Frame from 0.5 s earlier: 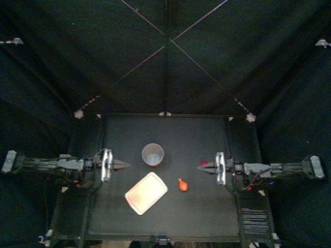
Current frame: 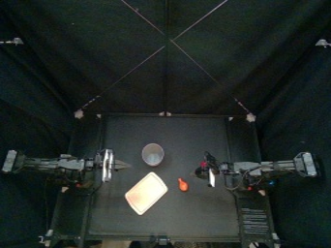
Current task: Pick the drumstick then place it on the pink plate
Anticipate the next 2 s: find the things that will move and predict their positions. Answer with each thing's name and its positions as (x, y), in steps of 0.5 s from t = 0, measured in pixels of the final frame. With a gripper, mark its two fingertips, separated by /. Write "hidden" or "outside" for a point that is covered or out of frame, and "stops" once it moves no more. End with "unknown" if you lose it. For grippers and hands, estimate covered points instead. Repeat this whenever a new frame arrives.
right gripper: (190, 174)/(190, 173) (198, 178)/(198, 176) (191, 183)/(195, 177) (185, 188)/(191, 178) (181, 191)/(189, 179)

